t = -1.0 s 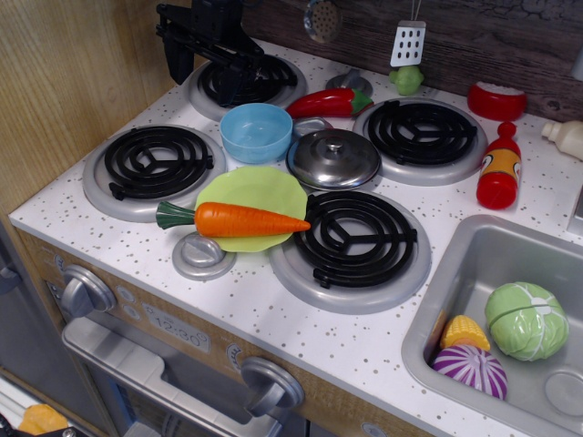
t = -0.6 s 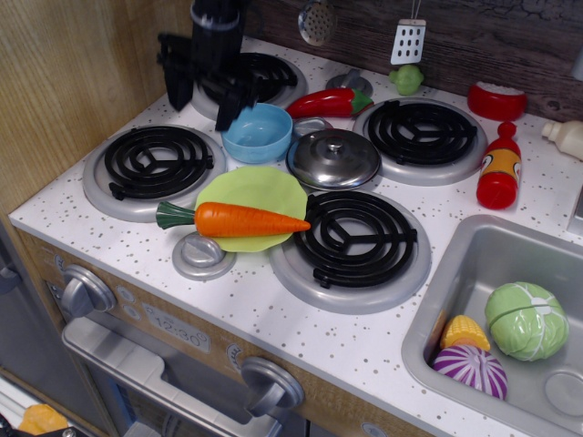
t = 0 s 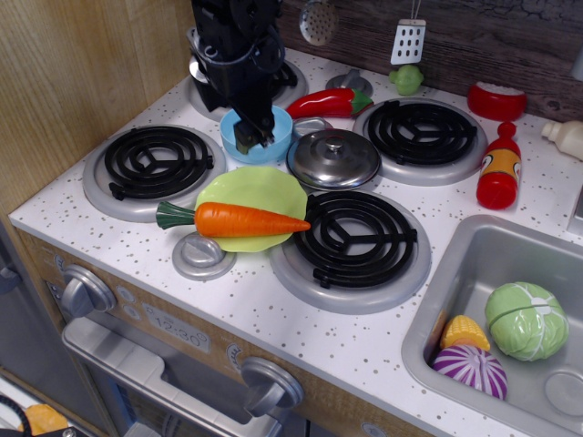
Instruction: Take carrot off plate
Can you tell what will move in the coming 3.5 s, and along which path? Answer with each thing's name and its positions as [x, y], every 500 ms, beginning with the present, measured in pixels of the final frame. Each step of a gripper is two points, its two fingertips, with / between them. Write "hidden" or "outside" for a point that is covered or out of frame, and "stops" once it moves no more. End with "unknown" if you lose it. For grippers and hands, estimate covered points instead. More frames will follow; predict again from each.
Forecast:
orange toy carrot: [231, 220] [231, 220] [231, 220] [227, 218] [220, 213] [199, 196] [140, 145] [136, 149]
light green plate: [251, 208] [251, 208] [251, 208] [248, 206] [241, 203] stops
black robot gripper: [210, 109]/[246, 150] [228, 154]/[257, 200] [221, 185]/[246, 233] [223, 195]/[245, 236] [230, 199]/[248, 229] [212, 184]/[227, 212] [156, 136]/[170, 164] [148, 137]/[163, 164]

